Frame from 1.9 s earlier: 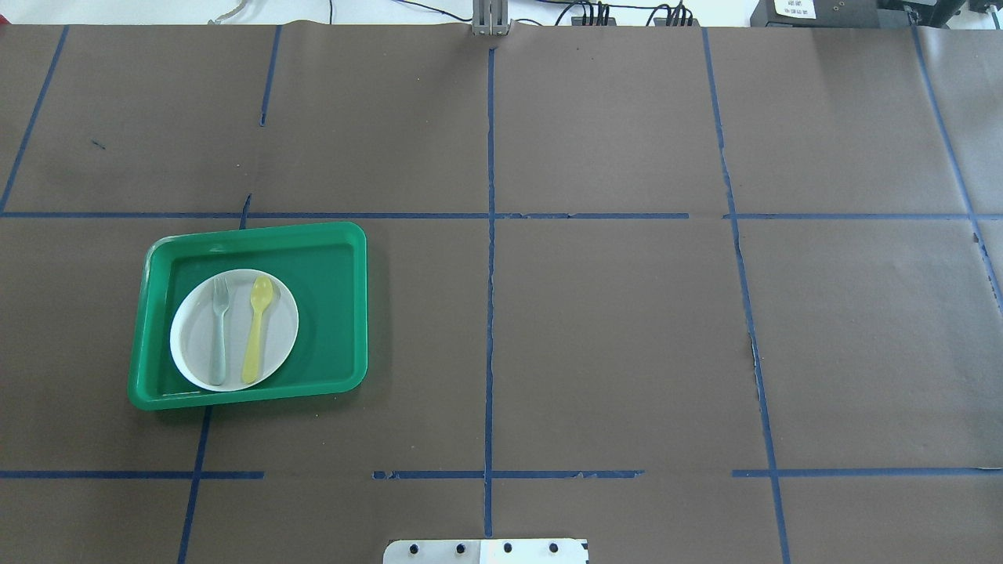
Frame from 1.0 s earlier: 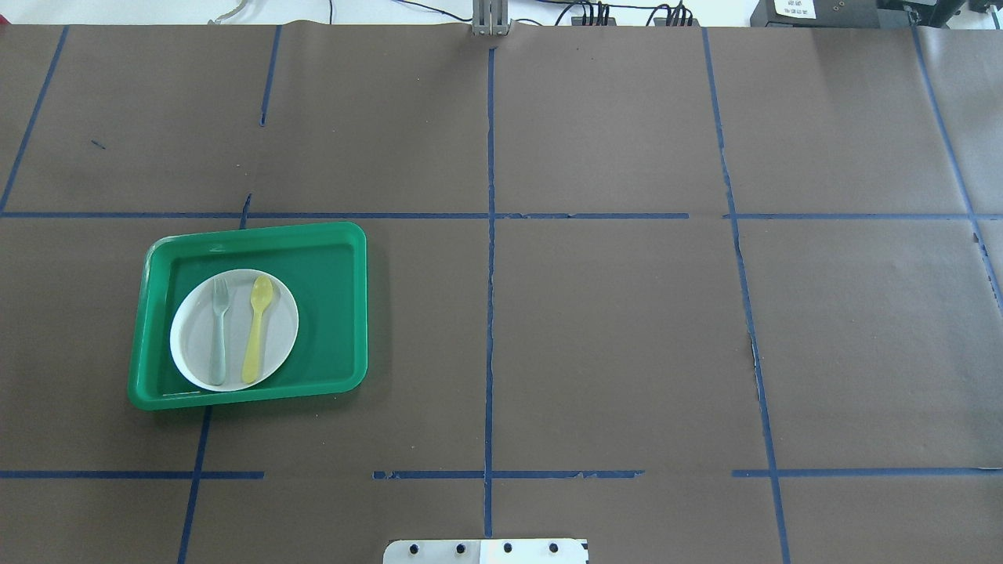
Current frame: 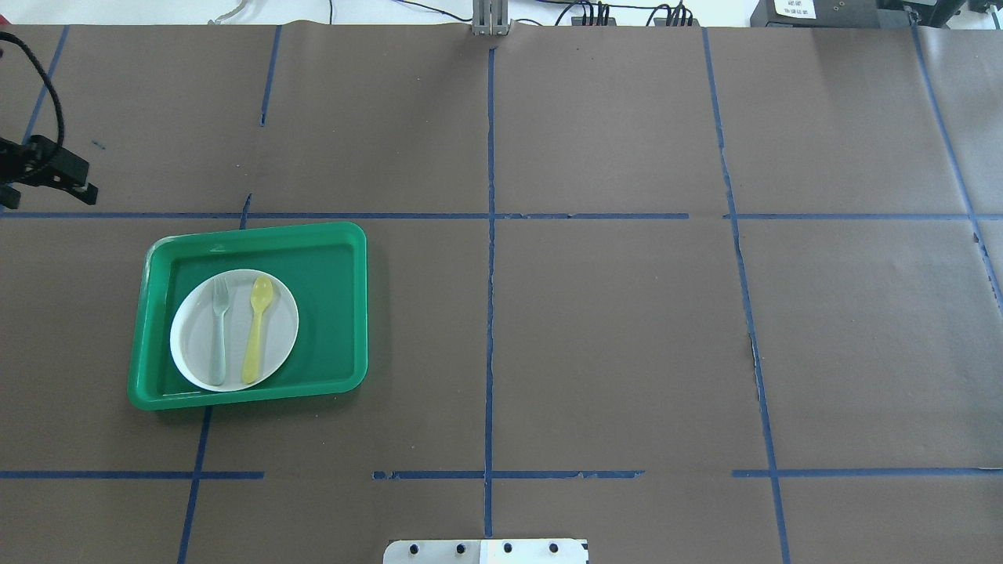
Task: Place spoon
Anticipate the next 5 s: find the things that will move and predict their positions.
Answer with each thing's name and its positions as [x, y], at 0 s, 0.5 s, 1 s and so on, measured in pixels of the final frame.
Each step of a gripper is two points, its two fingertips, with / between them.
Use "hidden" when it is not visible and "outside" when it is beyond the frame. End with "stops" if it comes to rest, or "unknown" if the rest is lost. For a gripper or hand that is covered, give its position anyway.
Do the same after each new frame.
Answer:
yellow plastic spoon: [257, 329] [257, 329] [257, 329] [257, 329] [257, 329] [257, 329] [257, 329] [258, 328] [258, 325] [250, 313] [271, 300]
robot's left gripper: [20, 202]/[93, 199] [141, 250]/[208, 243] [197, 287]/[257, 279] [212, 309]/[270, 304] [224, 319]/[272, 315] [231, 325]/[276, 322] [239, 326]/[271, 324] [249, 326]/[263, 325] [252, 324]/[262, 323] [244, 307]/[254, 306] [255, 293]/[266, 292]

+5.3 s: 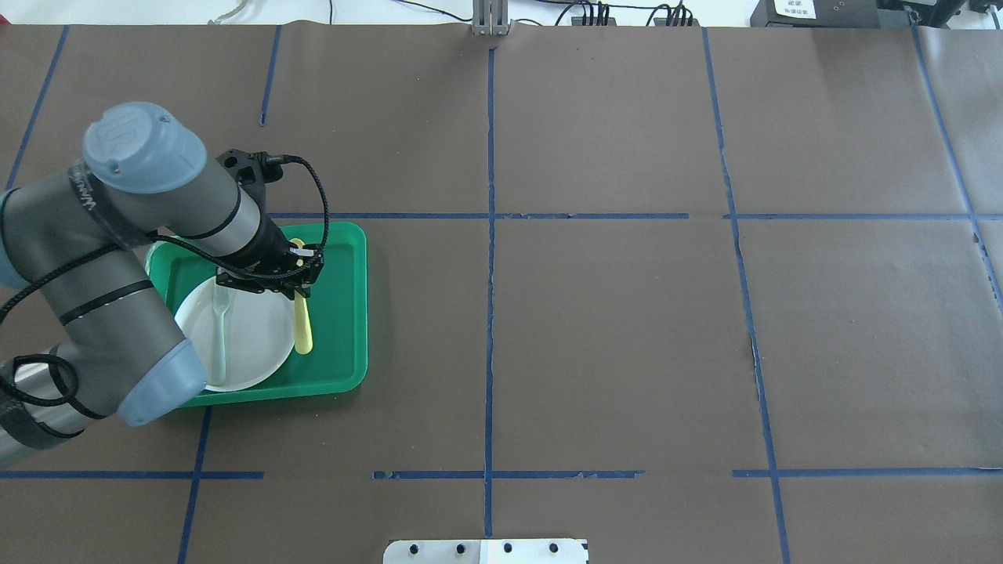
yellow plastic spoon: [299, 296] [323, 308] [327, 314] [328, 319] stops
robot's left gripper: [293, 294]/[303, 292] [319, 308]/[329, 306] [320, 318]/[329, 317] [317, 321]/[333, 319] [303, 309]/[350, 303] [249, 242]/[314, 228] [106, 127]/[178, 139] outside outside outside outside

